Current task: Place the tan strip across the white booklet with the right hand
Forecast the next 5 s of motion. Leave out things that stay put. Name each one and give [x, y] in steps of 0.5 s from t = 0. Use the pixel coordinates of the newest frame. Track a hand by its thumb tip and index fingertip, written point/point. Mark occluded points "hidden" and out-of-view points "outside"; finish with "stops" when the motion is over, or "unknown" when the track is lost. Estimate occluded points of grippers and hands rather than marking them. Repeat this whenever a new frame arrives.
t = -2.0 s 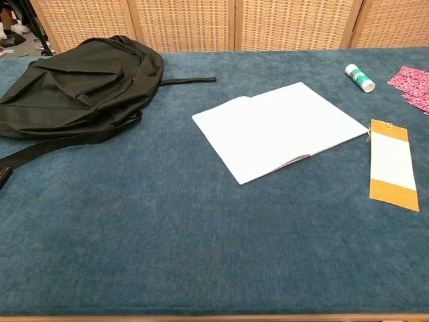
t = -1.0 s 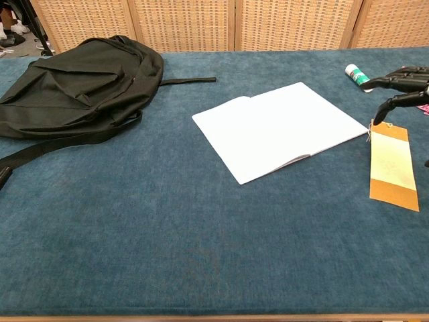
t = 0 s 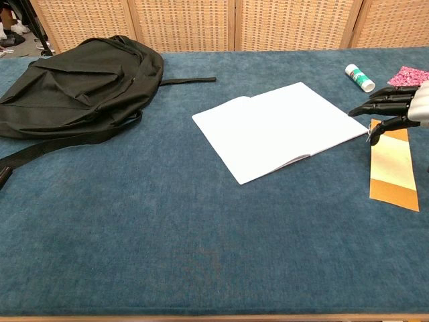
tan and cream paper strip: [393, 164] [393, 164] [394, 165] [395, 166] [398, 167] [391, 145] [361, 93] [311, 99] [300, 116] [295, 117] [293, 118]
right robot hand: [428, 170]/[372, 144] [428, 173]/[373, 150] [425, 181]/[371, 160] [423, 184]/[368, 162] [421, 184]/[375, 166] [411, 167]/[370, 148] [378, 117]/[340, 101] [330, 111]/[292, 107] [320, 123]/[283, 125] [322, 105]/[273, 102] [323, 75]/[280, 64]

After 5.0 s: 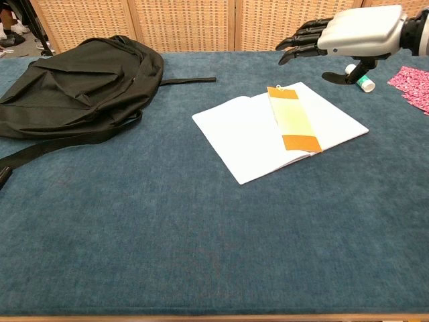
tan and cream paper strip: [293, 118] [293, 118] [293, 118] [294, 119] [304, 117] [306, 116] [298, 119] stops
right robot hand: [323, 75]/[280, 64] [330, 88]/[286, 91] [336, 123]/[290, 127] [330, 143]/[286, 146] [350, 143]/[308, 149] [353, 142]/[311, 149] [345, 144]/[301, 151] [335, 109]/[290, 115] [312, 92]/[276, 97] [297, 90]/[270, 94] [291, 98]/[266, 102]

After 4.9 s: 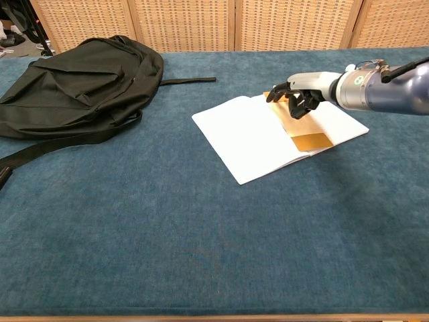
tan and cream paper strip: [297, 120] [291, 123] [288, 125] [294, 124] [309, 125] [309, 124] [303, 121] [300, 122] [297, 123] stops
right robot hand: [292, 98]/[267, 101] [285, 101]/[260, 107] [281, 103]/[256, 112] [287, 102]/[263, 116] [300, 101]/[276, 117] [299, 100]/[278, 117] [292, 97]/[276, 118] [289, 98]/[273, 119] [285, 97]/[268, 117] [277, 80]/[256, 99] [269, 58]/[245, 78]

